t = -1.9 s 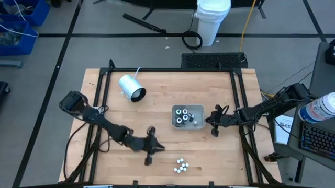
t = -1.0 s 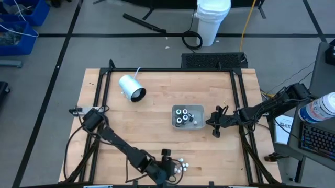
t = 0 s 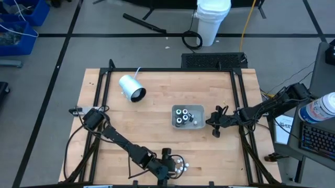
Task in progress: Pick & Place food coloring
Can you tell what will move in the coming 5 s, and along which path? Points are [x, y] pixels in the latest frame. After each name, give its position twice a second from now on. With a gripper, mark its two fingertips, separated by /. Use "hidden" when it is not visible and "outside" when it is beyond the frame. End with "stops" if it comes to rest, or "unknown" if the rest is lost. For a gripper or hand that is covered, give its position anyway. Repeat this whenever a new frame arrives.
robot's left gripper: [176, 165]/[175, 174] [178, 164]/[176, 174] [178, 164]/[177, 172] [177, 166]/[176, 170] [181, 153]/[181, 157] [200, 121]/[200, 124] [202, 107]/[202, 109] [201, 112]/[202, 115] [196, 113]/[197, 116] [194, 118]/[196, 121] [198, 119]/[199, 121]

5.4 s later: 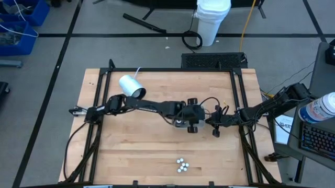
robot's left gripper: [201, 115]/[201, 118] [199, 115]/[198, 117] [197, 117]/[197, 120] [199, 117]/[199, 119] [200, 114]/[200, 117] [201, 117]/[201, 120] [201, 117]/[201, 120] [200, 118]/[201, 120] [201, 117]/[201, 122] [194, 116]/[192, 121] [171, 140]/[171, 140]

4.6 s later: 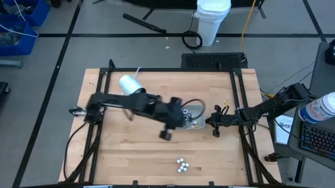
robot's left gripper: [183, 120]/[182, 123] [171, 142]/[171, 142] [162, 133]/[162, 133] [164, 123]/[164, 124] [167, 115]/[167, 117] [166, 121]/[166, 122] stops
robot's right gripper: [203, 121]/[203, 121] [203, 121]/[203, 121] [204, 122]/[204, 121] [207, 131]/[207, 130] [206, 150]/[206, 150] [194, 159]/[194, 159] [188, 165]/[186, 161] [187, 170]/[185, 165] [189, 167]/[186, 160] stops

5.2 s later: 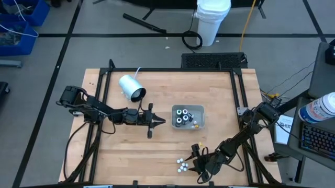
white-capped food coloring bottle: [187, 165] [187, 165] [187, 165] [187, 165] [187, 165] [189, 163] [192, 152] [194, 129] [193, 119] stops
robot's right gripper: [187, 169]/[185, 161] [187, 169]/[185, 161] [188, 170]/[185, 163] [185, 168]/[184, 163] [186, 167]/[185, 163] [186, 167]/[186, 166] [192, 157]/[192, 155] [191, 128]/[192, 126] [192, 119]/[193, 117] stops

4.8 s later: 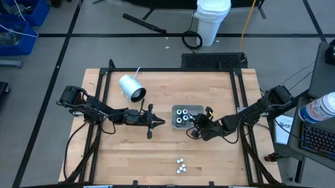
robot's left gripper: [166, 122]/[166, 123] [166, 122]/[166, 123] [166, 122]/[166, 123] [166, 122]/[166, 123] [166, 122]/[166, 123] [166, 122]/[166, 123] [166, 122]/[166, 123] [165, 122]/[165, 123] [163, 141]/[162, 143] [173, 163]/[173, 164] [174, 161]/[174, 163]
robot's right gripper: [190, 118]/[191, 116] [191, 118]/[191, 116] [190, 120]/[191, 118] [190, 122]/[190, 120] [190, 123]/[190, 121] [189, 124]/[190, 120] [194, 126]/[194, 122] [204, 135]/[204, 135] [206, 143]/[206, 143] [208, 150]/[208, 150] [211, 157]/[211, 157]

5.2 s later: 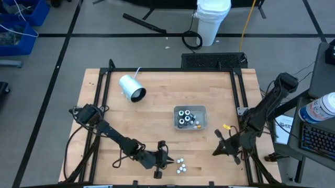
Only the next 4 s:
robot's left gripper: [175, 161]/[174, 162] [179, 155]/[179, 156] [182, 159]/[181, 161] [179, 157]/[179, 164] [180, 158]/[179, 165] [180, 158]/[179, 165] [181, 158]/[180, 165] stops
robot's right gripper: [213, 156]/[213, 156] [216, 150]/[216, 150] stops

